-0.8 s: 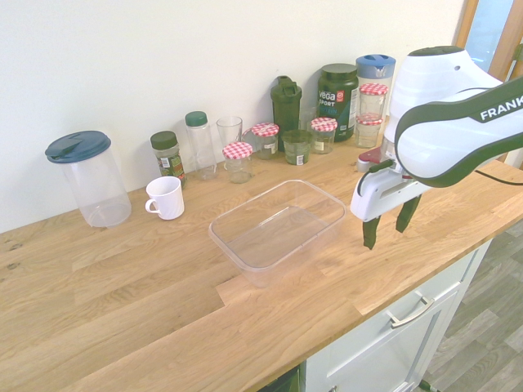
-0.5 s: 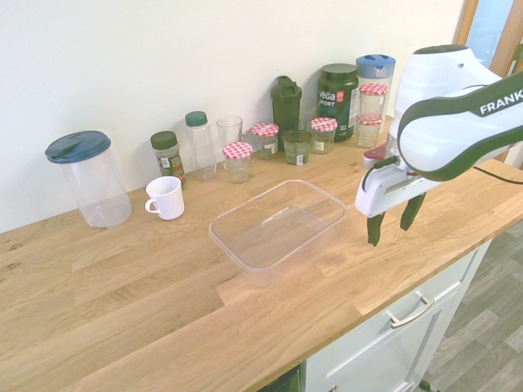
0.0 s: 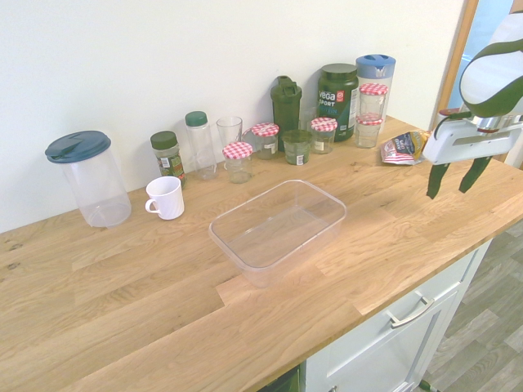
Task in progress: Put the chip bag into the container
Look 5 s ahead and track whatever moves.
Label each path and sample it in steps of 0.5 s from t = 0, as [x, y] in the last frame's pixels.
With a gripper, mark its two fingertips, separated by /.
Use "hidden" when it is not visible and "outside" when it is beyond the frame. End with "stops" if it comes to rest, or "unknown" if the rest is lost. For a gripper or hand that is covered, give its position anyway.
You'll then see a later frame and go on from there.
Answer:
potato chip bag: [409, 148] [409, 148] [409, 148] [409, 148] [409, 148] [409, 149] [414, 141] [401, 119] [355, 115] [316, 142] [302, 173]
robot gripper: [431, 198]/[463, 193] [447, 166]/[477, 167] [436, 155]/[465, 159] [428, 149]/[452, 153] [430, 149]/[445, 152] [437, 152]/[442, 154] [437, 138]/[440, 139] [417, 105]/[421, 107] [373, 100]/[377, 101] [335, 129]/[340, 130] [320, 159]/[325, 158]

